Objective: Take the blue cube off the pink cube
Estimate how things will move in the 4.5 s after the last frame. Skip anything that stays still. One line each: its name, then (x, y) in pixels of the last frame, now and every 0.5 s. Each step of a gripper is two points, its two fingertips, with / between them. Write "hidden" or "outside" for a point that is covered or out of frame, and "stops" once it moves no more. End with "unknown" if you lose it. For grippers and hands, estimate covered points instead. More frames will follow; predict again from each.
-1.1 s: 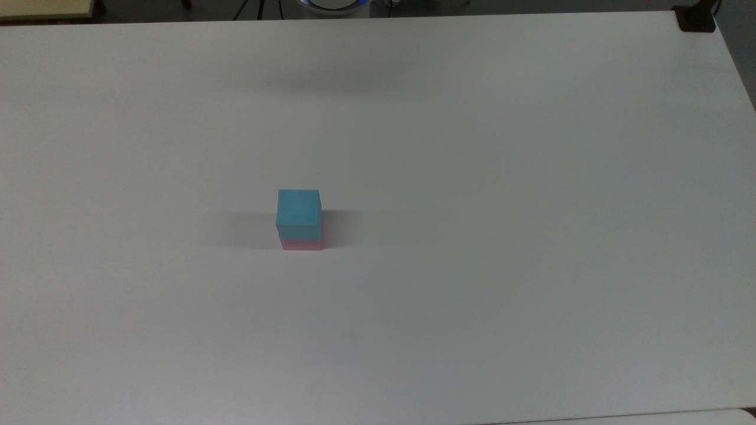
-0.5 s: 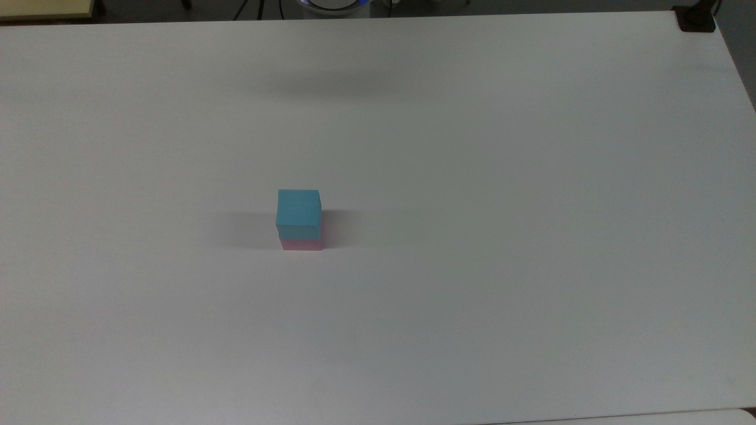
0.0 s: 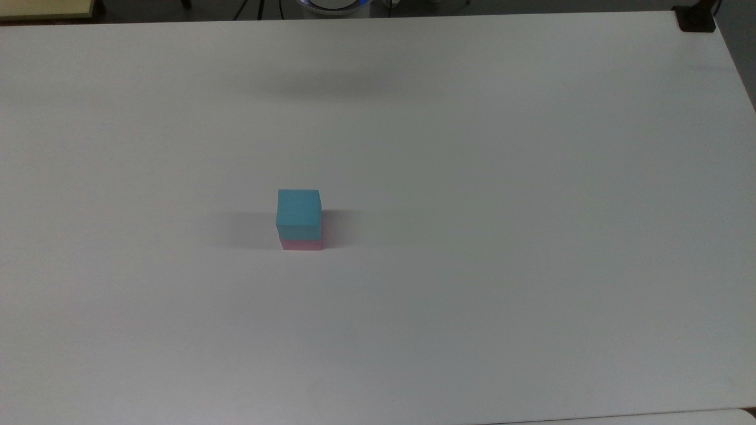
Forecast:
blue cube: (299, 215) (299, 215) (299, 215) (299, 215) (297, 215) (278, 212) (199, 211) (191, 233) stops
gripper: outside (173, 42)/(241, 35) (228, 146)/(288, 149) (265, 180)/(322, 186) (277, 198)/(329, 205) (266, 204)/(303, 211) (170, 199)/(208, 204) (172, 227)/(208, 227) (161, 224)/(216, 224) (142, 191)/(203, 193)

